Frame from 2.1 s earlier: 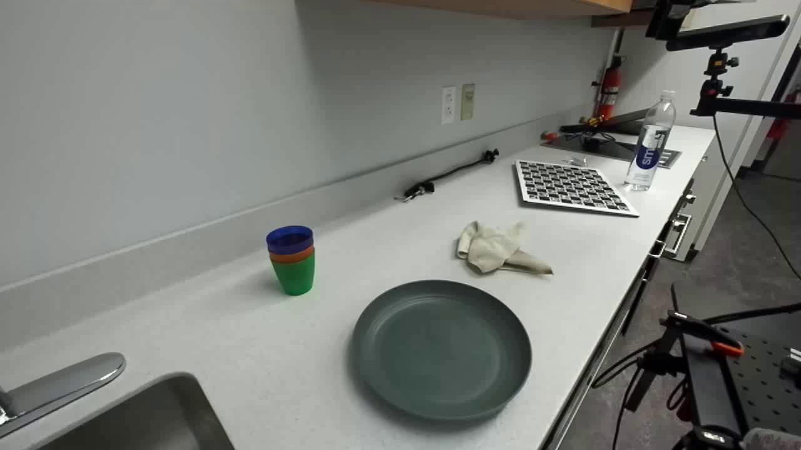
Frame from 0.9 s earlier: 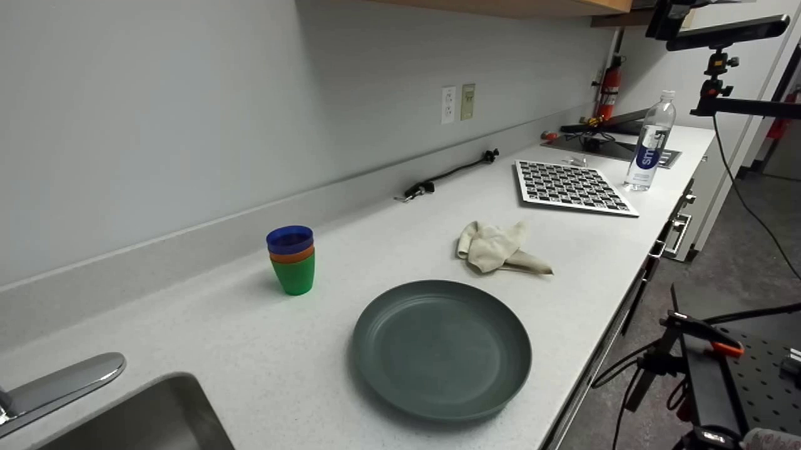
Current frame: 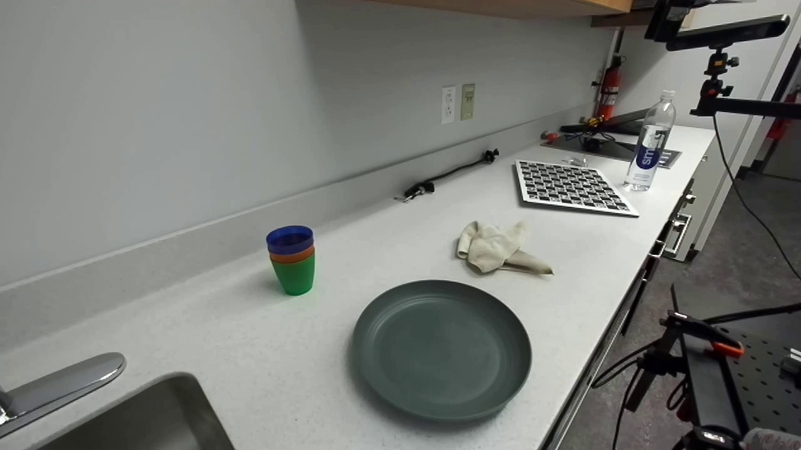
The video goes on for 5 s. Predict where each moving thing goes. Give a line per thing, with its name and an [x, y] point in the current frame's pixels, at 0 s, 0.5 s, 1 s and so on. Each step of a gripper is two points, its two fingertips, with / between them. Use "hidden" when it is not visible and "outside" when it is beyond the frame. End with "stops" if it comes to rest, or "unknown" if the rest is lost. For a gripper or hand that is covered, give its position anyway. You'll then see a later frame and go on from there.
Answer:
gripper: [654, 38]/[663, 42] [639, 70]/[646, 77] [591, 125]/[588, 140] [573, 158]/[565, 176] [572, 157]/[565, 176] [560, 170]/[551, 189] [537, 196]/[527, 215] [511, 218]/[501, 235] [501, 235]/[491, 253] [504, 243]/[494, 260] [498, 244]/[494, 251]

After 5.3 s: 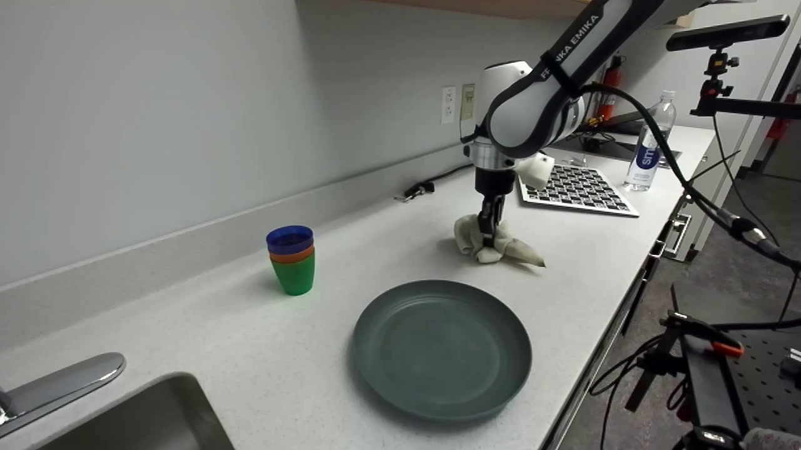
cream cloth: [492, 240] [461, 246] [431, 252] [440, 283] [466, 294] [481, 273] [494, 270] [511, 277] [493, 292] [469, 297] [436, 276]
dark green plate: [442, 349] [442, 349] [442, 349] [442, 349] [444, 345] [461, 306] [469, 304] [472, 307] [472, 307] [472, 307] [464, 304]
gripper: [492, 242]/[490, 246] [459, 234]/[458, 238] [428, 251]/[429, 255] [437, 282]/[439, 286] [463, 294]/[465, 299] [478, 279]/[480, 283] [492, 273]/[494, 277] [509, 276]/[512, 280] [498, 297]/[500, 301] [467, 295]/[469, 298] [432, 274]/[433, 278]

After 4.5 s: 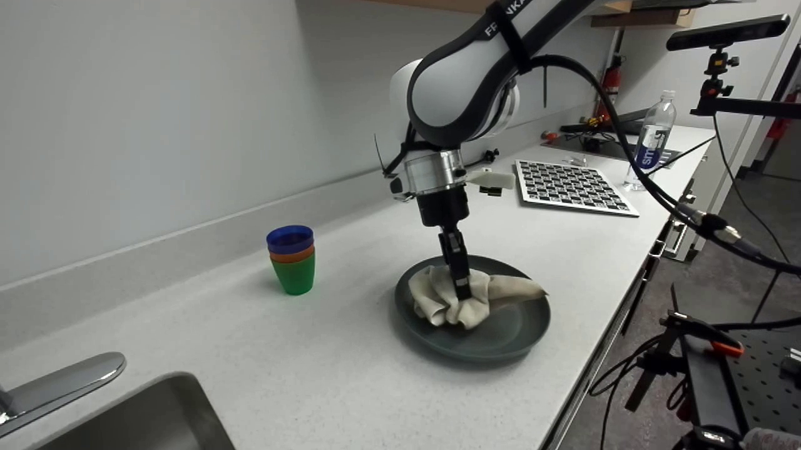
cream cloth: [467, 296] [437, 275] [457, 261] [477, 277] [497, 292] [463, 281] [461, 271] [470, 267] [463, 264] [461, 257] [471, 259]
gripper: [464, 294]/[466, 297] [433, 273]/[434, 277] [453, 261]/[455, 266] [474, 270]/[476, 274] [493, 290]/[496, 294] [464, 284]/[466, 288] [452, 258]/[453, 262] [475, 266]/[476, 270] [460, 266]/[461, 269] [457, 247]/[457, 250] [484, 283]/[485, 286]

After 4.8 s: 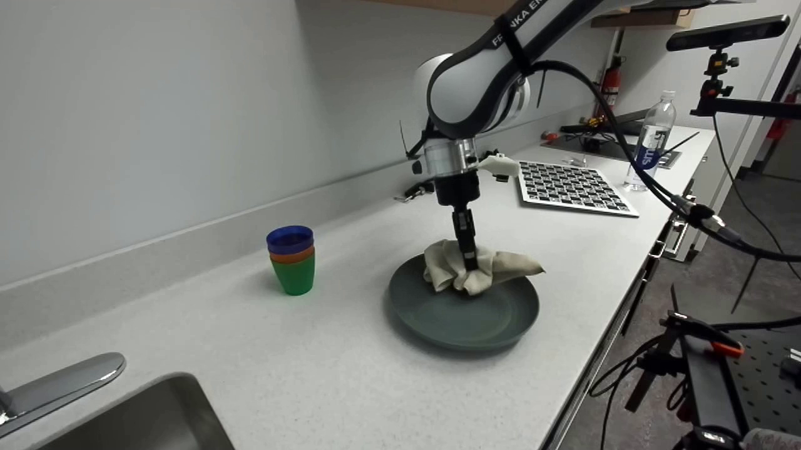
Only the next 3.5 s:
cream cloth: [473, 266] [469, 249] [465, 232] [474, 215] [510, 214] [529, 235] [532, 250] [532, 250]
gripper: [473, 265]/[473, 268] [479, 297]/[481, 300] [454, 257]/[455, 259] [474, 209]/[474, 212] [511, 208]/[510, 212] [547, 216]/[538, 228] [590, 210]/[577, 227] [586, 212]/[573, 229]

